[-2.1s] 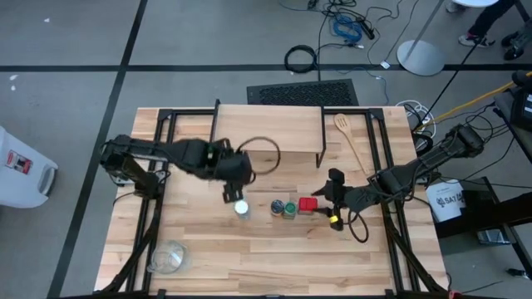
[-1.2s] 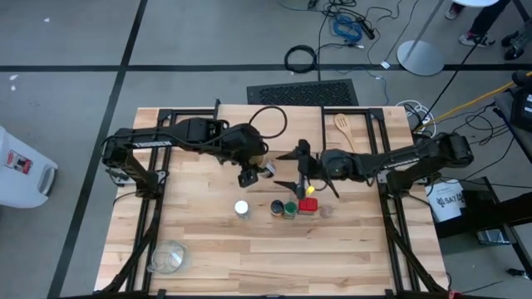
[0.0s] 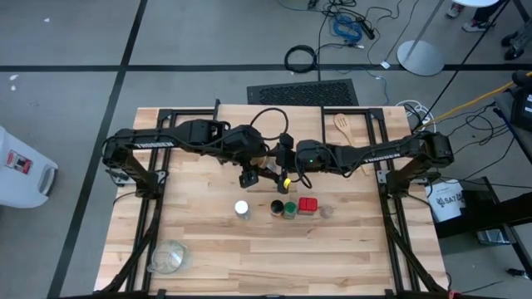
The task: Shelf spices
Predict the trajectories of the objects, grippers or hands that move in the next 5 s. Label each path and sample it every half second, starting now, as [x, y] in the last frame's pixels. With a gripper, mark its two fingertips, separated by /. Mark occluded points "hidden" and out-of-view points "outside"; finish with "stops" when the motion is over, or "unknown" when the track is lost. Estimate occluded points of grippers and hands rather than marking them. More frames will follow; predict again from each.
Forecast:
tan-lidded spice jar: [265, 165] [267, 164] [283, 133] [304, 121] [305, 121] [307, 121] [310, 120] [315, 121] stops
robot's left gripper: [259, 152]/[262, 168] [264, 139]/[271, 162] [238, 125]/[251, 148] [240, 141]/[254, 162] [246, 141]/[259, 162] [245, 141]/[259, 162] [245, 141]/[259, 162] [246, 141]/[259, 163] [246, 141]/[259, 163] [246, 141]/[259, 163] [249, 153]/[260, 176]
robot's right gripper: [259, 173]/[260, 157] [261, 172]/[263, 156] [278, 141]/[282, 126] [299, 130]/[300, 115] [299, 133]/[301, 119] [301, 129]/[303, 116] [304, 128]/[306, 115] [309, 129]/[312, 116] [309, 129]/[312, 114] [310, 121]/[314, 105] [322, 141]/[324, 123]

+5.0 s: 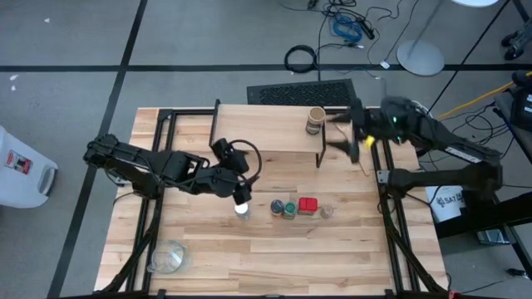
white-lidded spice jar: [242, 210] hidden hidden hidden hidden hidden hidden [271, 142] [277, 143] [280, 155] [281, 158]
robot's left gripper: [249, 153]/[260, 176] [246, 180]/[249, 203] [242, 196]/[241, 218] [244, 200]/[239, 220] [244, 204]/[240, 217] [240, 201]/[237, 212] [257, 172]/[257, 185] [264, 128]/[266, 140] [273, 134]/[274, 146] [275, 148]/[275, 160] [279, 152]/[278, 165]
robot's right gripper: [322, 141]/[324, 123] [322, 213]/[312, 193] [318, 218]/[309, 199] [320, 218]/[311, 199] [321, 218]/[312, 200] [324, 217]/[315, 199] [332, 211]/[324, 192] [327, 184]/[326, 164] [301, 178]/[302, 157] [284, 167]/[287, 148] [280, 169]/[282, 155]

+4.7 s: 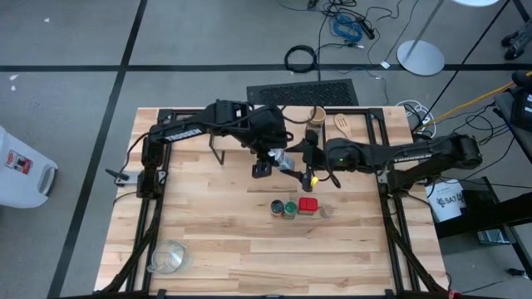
white-lidded spice jar: [281, 159] [281, 157] [281, 154] [282, 156] [286, 164] [290, 172] [298, 168] [306, 165] [309, 165] [307, 169] [305, 174]
robot's left gripper: [278, 152]/[277, 165] [278, 150]/[278, 163] [289, 135]/[290, 158] [261, 125]/[272, 148] [278, 154]/[289, 178] [291, 159]/[301, 183] [299, 159]/[306, 184] [304, 155]/[311, 182] [308, 156]/[313, 175] [309, 157]/[312, 172] [301, 162]/[304, 176]
robot's right gripper: [281, 170]/[284, 151] [281, 167]/[282, 157] [281, 166]/[282, 155] [287, 165]/[287, 154] [292, 174]/[289, 163] [293, 180]/[290, 168] [295, 177]/[292, 164] [303, 171]/[300, 158] [306, 172]/[303, 159] [306, 173]/[302, 159] [315, 173]/[311, 151]

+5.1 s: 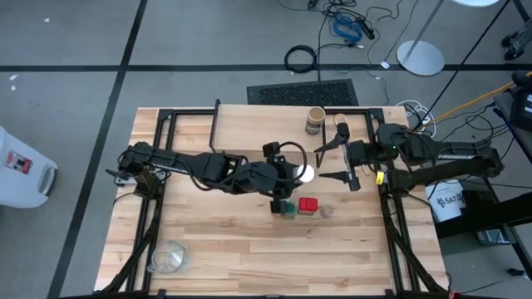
white-lidded spice jar: [304, 174] [303, 179] [304, 177] [305, 178] [304, 176] [304, 174] [307, 161] [300, 129] [292, 118] stops
robot's left gripper: [299, 166]/[301, 181] [297, 177]/[298, 190] [296, 173]/[298, 186] [297, 173]/[298, 186] [296, 174]/[298, 187] [296, 164]/[301, 185] [282, 152]/[291, 176] [275, 148]/[285, 172] [271, 149]/[281, 172] stops
robot's right gripper: [318, 174]/[314, 152] [308, 186]/[305, 164] [308, 188]/[304, 167] [301, 189]/[297, 170] [300, 185]/[298, 173] [301, 184]/[299, 172] [305, 168]/[305, 157] [302, 132]/[303, 120] [291, 122]/[290, 112] stops

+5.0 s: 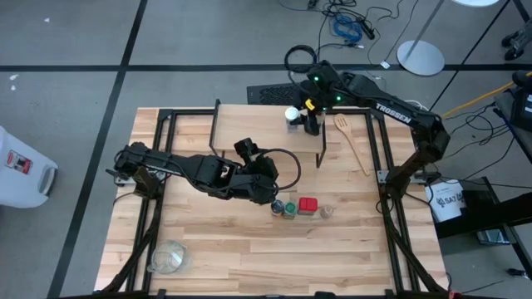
robot's left gripper: [268, 150]/[278, 173] [267, 150]/[277, 173] [267, 150]/[277, 173] [267, 150]/[277, 173] [267, 150]/[277, 173] [269, 150]/[279, 173] [274, 162]/[282, 186] [272, 188]/[276, 211] [280, 196]/[279, 219] [282, 198]/[279, 220] [281, 202]/[279, 218]
robot's right gripper: [291, 123]/[291, 114] [293, 124]/[293, 115] [293, 124]/[293, 115] [292, 125]/[293, 115] [296, 125]/[296, 114] [307, 121]/[308, 109] [322, 168]/[321, 153] [317, 217]/[315, 203] stops

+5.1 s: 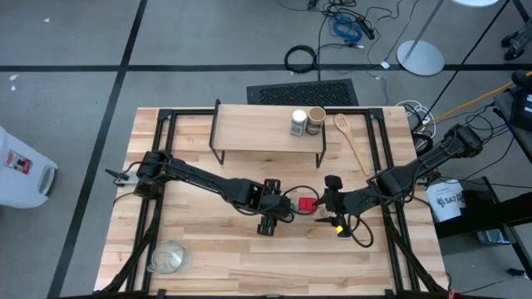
robot's left gripper: [281, 203]/[279, 217] [277, 204]/[275, 217] [277, 197]/[275, 210] [271, 168]/[271, 182] [264, 135]/[265, 149] [273, 113]/[277, 126] [275, 108]/[278, 119] [278, 113]/[280, 124] [279, 111]/[282, 122] [282, 108]/[285, 121] [278, 106]/[282, 120]

